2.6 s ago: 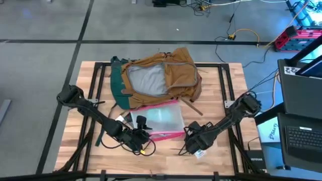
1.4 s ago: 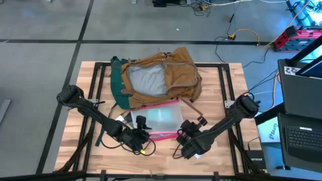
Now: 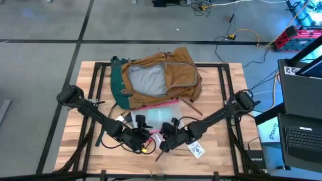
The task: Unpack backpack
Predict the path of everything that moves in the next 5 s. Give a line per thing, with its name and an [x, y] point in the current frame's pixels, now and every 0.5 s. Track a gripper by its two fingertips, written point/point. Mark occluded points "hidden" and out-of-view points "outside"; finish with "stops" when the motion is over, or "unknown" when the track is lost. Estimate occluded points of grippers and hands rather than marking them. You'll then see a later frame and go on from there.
small white printed packet: [196, 149] [196, 149] [196, 149] [196, 149] [196, 149] hidden [196, 149] hidden hidden hidden [184, 148]
left gripper: [153, 127]/[152, 134] [153, 129]/[152, 136] [153, 130]/[152, 138] [153, 130]/[152, 137] [152, 131]/[151, 138] [152, 132]/[150, 139] [152, 132]/[150, 139] [152, 132]/[150, 139] [152, 132]/[150, 139] [152, 132]/[150, 139] [152, 135]/[151, 141]
right gripper: [159, 132]/[160, 131] [157, 131]/[158, 129] [155, 129]/[156, 128] [161, 130]/[162, 128] [173, 137]/[176, 134] [184, 144]/[191, 138] [186, 145]/[194, 137] [186, 146]/[194, 138] [188, 148]/[194, 141] [188, 148]/[190, 145] [179, 145]/[181, 143]

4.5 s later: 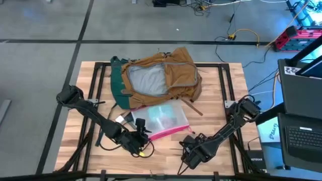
small white printed packet: hidden [184, 148] [175, 144] [174, 142] [172, 142] [171, 142] [163, 135] [157, 133] hidden hidden hidden
right gripper: [188, 148]/[190, 145] [179, 145]/[181, 143] [171, 141]/[172, 139] [170, 140]/[171, 138] [169, 140]/[170, 138] [168, 140]/[169, 138] [160, 134]/[162, 132] [155, 131]/[157, 129] [153, 129]/[155, 126] [153, 130]/[156, 124] [159, 132]/[163, 125]

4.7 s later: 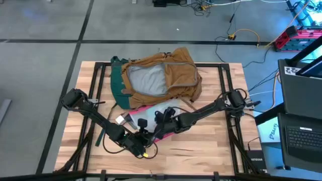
left gripper: [154, 133]/[152, 141] [154, 134]/[152, 141] [153, 134]/[151, 141] [153, 134]/[151, 141] [152, 133]/[151, 141] [152, 133]/[151, 141] [152, 133]/[151, 141] [152, 134]/[151, 140] [151, 135]/[151, 138] [150, 135]/[150, 137] [149, 136]/[148, 137]
right gripper: [153, 130]/[156, 123] [163, 133]/[167, 126] [170, 134]/[175, 127] [175, 135]/[181, 128] [179, 136]/[186, 128] [180, 134]/[188, 126] [182, 133]/[189, 125] [182, 135]/[189, 127] [181, 135]/[187, 128] [181, 135]/[186, 129] [183, 137]/[187, 131]

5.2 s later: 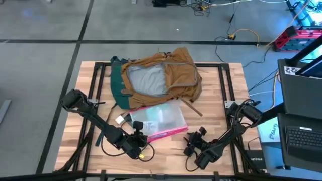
left gripper: [148, 136]/[147, 137] [145, 136]/[145, 138] [144, 136]/[143, 137] [144, 135]/[143, 137] [144, 135]/[143, 137] [147, 134]/[146, 135] [151, 133]/[150, 135] [156, 133]/[155, 137] [161, 133]/[160, 139] [167, 133]/[166, 140] [172, 133]/[171, 141]
right gripper: [183, 137]/[187, 132] [186, 132]/[190, 128] [184, 133]/[188, 129] [182, 133]/[186, 129] [181, 134]/[185, 129] [181, 135]/[183, 132] [180, 135]/[181, 134] [179, 136]/[180, 134] [178, 136]/[179, 135] stops

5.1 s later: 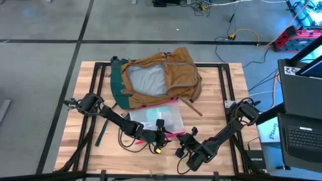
left gripper: [173, 133]/[172, 141] [174, 131]/[173, 139] [176, 132]/[175, 139] [177, 130]/[175, 137] [177, 129]/[176, 137] [176, 132]/[175, 135] [174, 133]/[173, 135] [172, 134]/[171, 135] [169, 135]/[168, 137] [166, 137]/[166, 138] [166, 136]/[165, 138]
right gripper: [176, 136]/[177, 134] [175, 135]/[176, 133] [173, 134]/[174, 132] [173, 134]/[174, 133] [173, 134]/[174, 133] [173, 134]/[174, 133] [173, 136]/[174, 134] [172, 142]/[175, 136] [174, 145]/[177, 137] stops

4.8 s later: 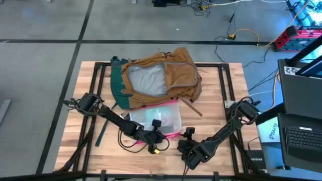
left gripper: [166, 136]/[166, 138] [166, 136]/[165, 138] [166, 136]/[165, 138] [165, 137]/[164, 138] [165, 137]/[164, 138] [165, 137]/[164, 138] [165, 137]/[164, 138] [164, 137]/[163, 138] [161, 137]/[161, 139] [159, 138]/[158, 139] [154, 140]/[153, 141]
right gripper: [177, 143]/[180, 135] [173, 147]/[175, 139] [169, 150]/[170, 143] [167, 156]/[167, 148] [177, 137]/[178, 129] [180, 133]/[180, 125] [179, 132]/[179, 125] [178, 131]/[177, 125] [178, 131]/[178, 127] [179, 131]/[178, 129] [181, 130]/[181, 128]

